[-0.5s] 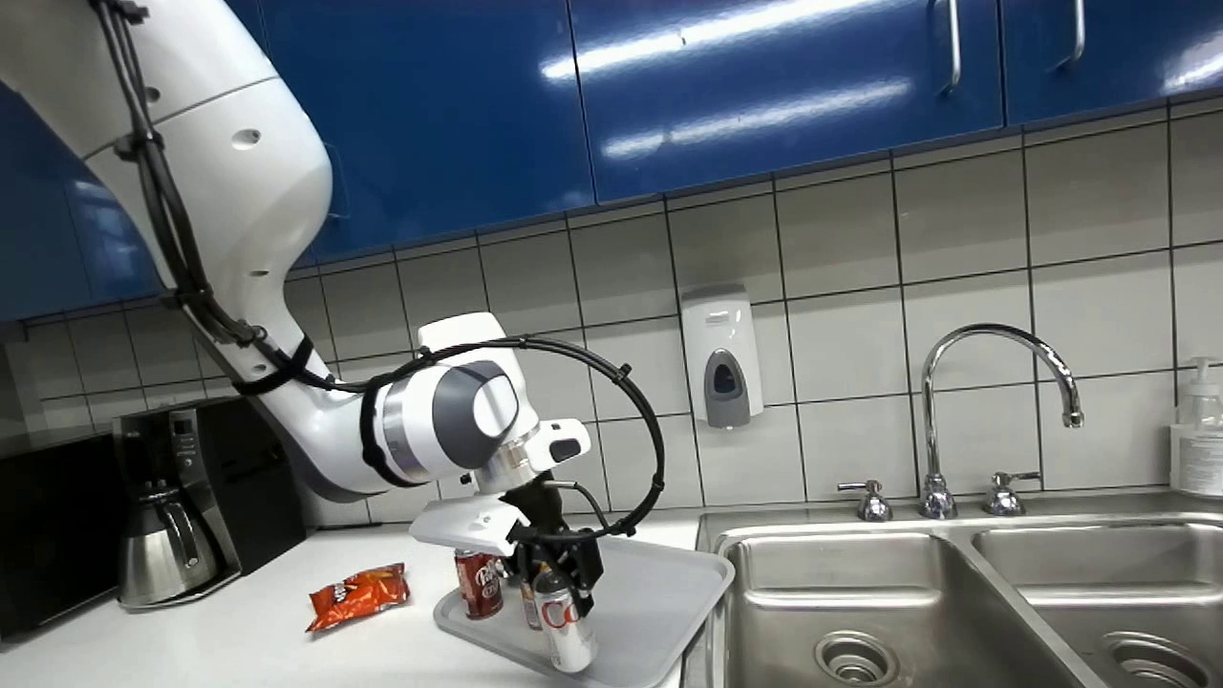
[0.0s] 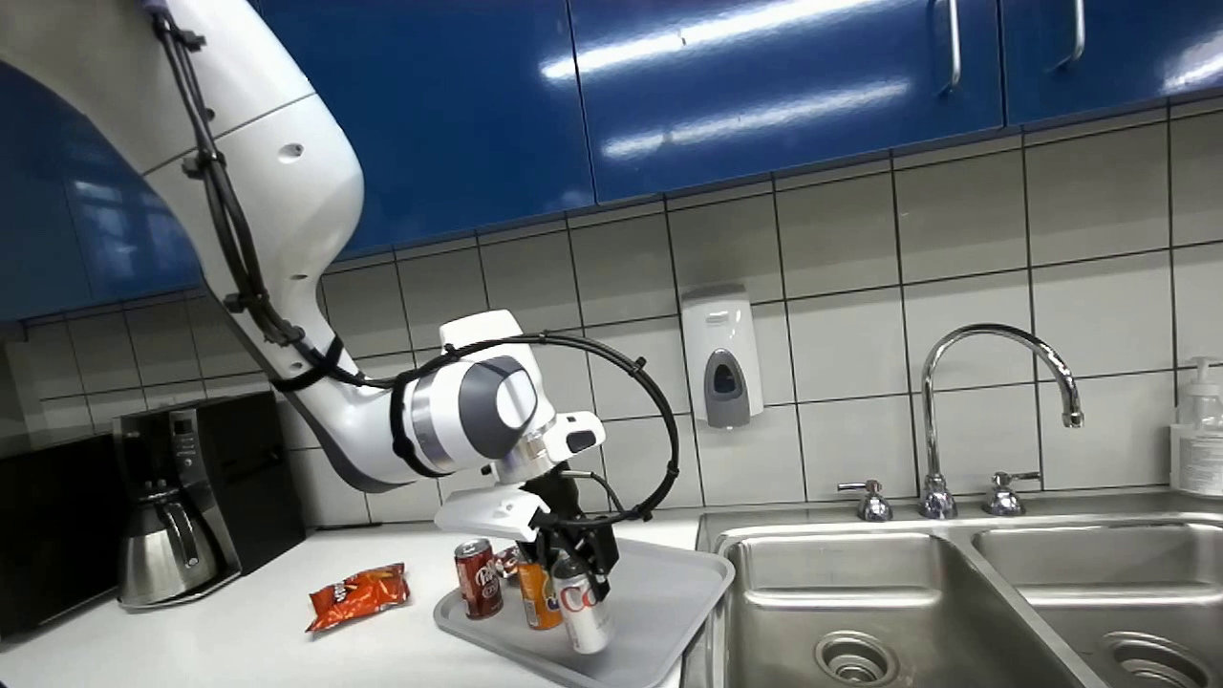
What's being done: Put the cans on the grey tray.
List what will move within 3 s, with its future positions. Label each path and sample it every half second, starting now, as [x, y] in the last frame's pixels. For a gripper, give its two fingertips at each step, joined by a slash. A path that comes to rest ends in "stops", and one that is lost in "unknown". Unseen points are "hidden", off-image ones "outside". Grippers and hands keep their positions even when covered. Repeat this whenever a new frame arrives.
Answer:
silver Diet Coke can: [581, 606] [600, 608] [615, 611] stops
gripper: [603, 595]/[565, 591] [622, 598]/[584, 594] [636, 599]/[596, 594] [647, 587]/[592, 582] [639, 576]/[585, 572] [620, 546]/[566, 546] [582, 541]/[528, 541]

